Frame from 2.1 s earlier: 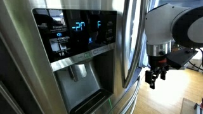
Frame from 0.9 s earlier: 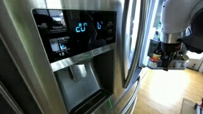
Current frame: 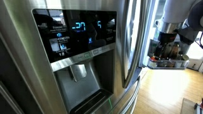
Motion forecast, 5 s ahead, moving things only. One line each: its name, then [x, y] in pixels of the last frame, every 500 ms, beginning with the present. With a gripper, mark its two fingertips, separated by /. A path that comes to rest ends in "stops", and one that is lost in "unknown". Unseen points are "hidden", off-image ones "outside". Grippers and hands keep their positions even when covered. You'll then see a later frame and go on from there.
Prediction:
gripper: [163, 51]/[157, 59] [150, 40]/[143, 45] [137, 36]/[130, 39] [133, 35]/[126, 38] [131, 35]/[123, 37] [126, 37]/[117, 37] [121, 38]/[114, 39] [120, 38]/[113, 39] [118, 40]/[111, 42] [116, 42]/[109, 43] [113, 43]/[108, 44]

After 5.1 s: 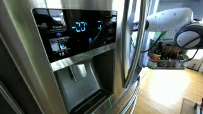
gripper: [113, 43]/[107, 44] [112, 44]/[107, 44] [110, 44]/[108, 44] [111, 44]/[109, 44] [112, 43]/[107, 44] [112, 44]/[107, 45] [110, 44]/[108, 45] [111, 42]/[108, 42] [114, 40]/[111, 40] [118, 43]/[115, 44] [120, 46]/[117, 47]

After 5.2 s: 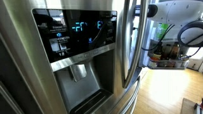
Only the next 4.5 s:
gripper: [120, 47]/[116, 47] [119, 45]/[113, 45] [120, 42]/[111, 42] [122, 42]/[113, 41] [130, 41]/[121, 40] [138, 40]/[128, 40] [143, 39]/[133, 40] [147, 39]/[137, 40] [150, 38]/[140, 39] [151, 38]/[140, 39]

